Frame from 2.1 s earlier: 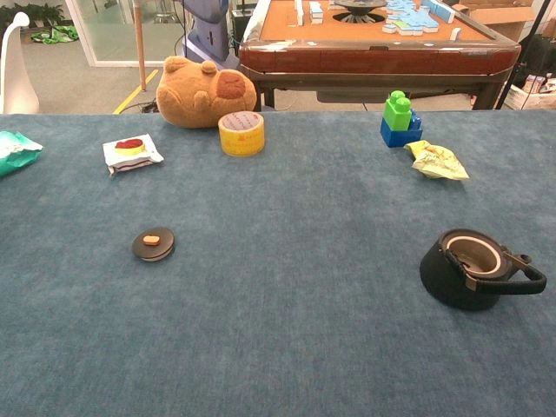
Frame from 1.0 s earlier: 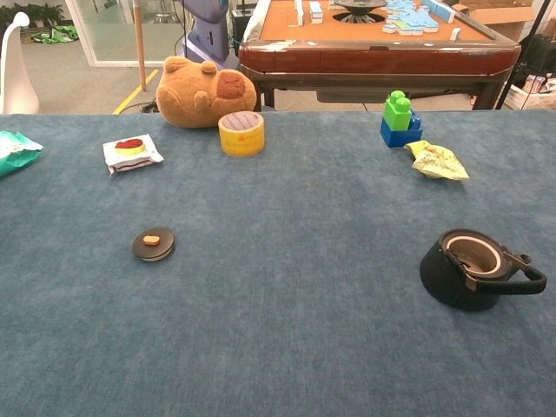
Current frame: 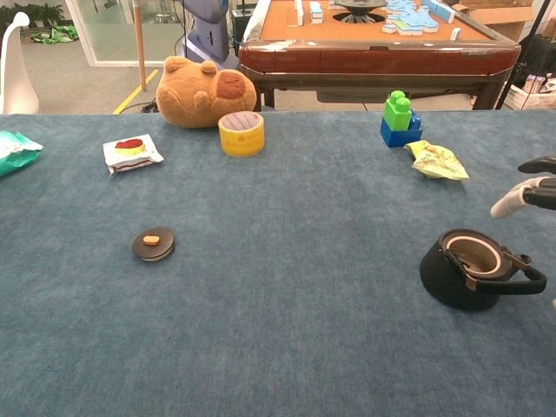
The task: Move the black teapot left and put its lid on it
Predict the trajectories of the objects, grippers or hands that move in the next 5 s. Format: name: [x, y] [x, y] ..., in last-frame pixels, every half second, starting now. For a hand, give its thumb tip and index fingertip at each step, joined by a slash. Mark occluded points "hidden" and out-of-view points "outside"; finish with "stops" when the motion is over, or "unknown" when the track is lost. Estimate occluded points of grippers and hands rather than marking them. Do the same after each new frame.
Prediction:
black teapot: [473, 269] [473, 269] [469, 265] [466, 261] [468, 258] [446, 232] [382, 190] [321, 177] [271, 178] [239, 190] [225, 196]
right robot hand: [553, 303]/[493, 215] [506, 306]/[455, 224] [488, 273]/[450, 198] [485, 237]/[469, 194] [482, 217]/[486, 208] [447, 171]/[452, 166] [381, 134]/[385, 129] [313, 124]/[317, 118] [260, 129]/[262, 121] [227, 145]/[230, 138] [213, 152]/[217, 144]

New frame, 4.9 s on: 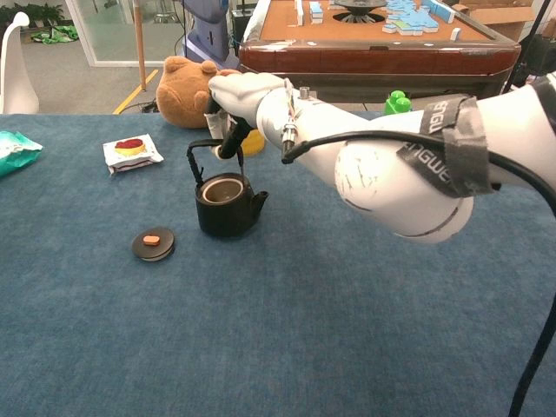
left robot hand: outside outside outside outside outside outside [0, 202]/[21, 140] [25, 224]/[83, 167] [74, 235]/[122, 195] [129, 248]/[148, 216] [137, 254]/[160, 223]
right robot hand: [215, 150]/[218, 143] [208, 157]/[213, 149] [224, 182]/[204, 110] [230, 168]/[206, 94] [233, 160]/[213, 86] [256, 139]/[231, 54] [443, 110]/[435, 15] [540, 94]/[554, 0] outside outside outside

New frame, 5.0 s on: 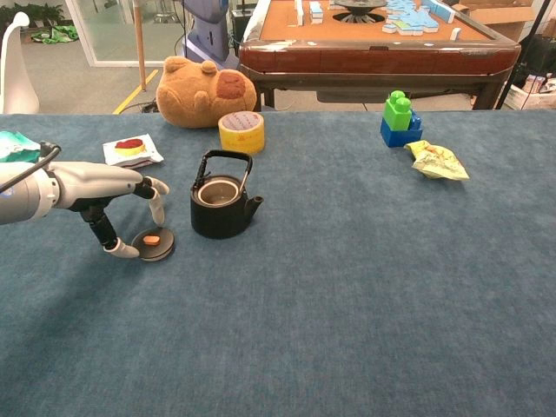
round black lid with orange knob: [153, 244] [153, 244] [153, 244] [154, 241] [128, 202] [150, 164] [193, 166] [216, 170] [215, 177] [215, 181] [216, 182]
left robot hand: [137, 254]/[160, 223] [137, 260]/[167, 227] [139, 264]/[169, 229] [142, 258]/[169, 226] [116, 220]/[143, 187] [139, 183]/[167, 148] [182, 185]/[209, 149] [206, 187]/[231, 155] [204, 193]/[229, 163] [204, 198]/[228, 167] [206, 198]/[228, 169]

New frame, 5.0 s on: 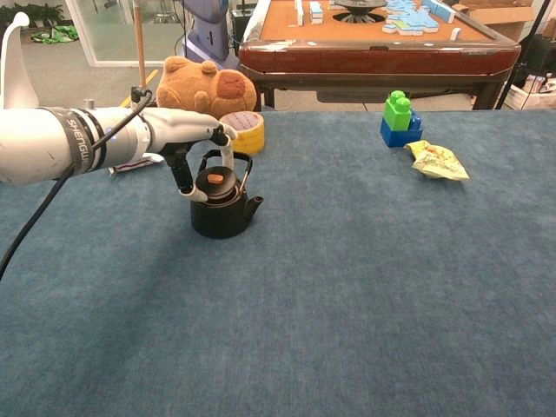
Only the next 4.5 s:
left robot hand: [206, 198]/[228, 169] [215, 193]/[239, 165] [203, 190]/[231, 158] [225, 190]/[227, 171] [230, 202]/[232, 182] [208, 163]/[213, 143] [129, 145]/[149, 113] outside outside outside

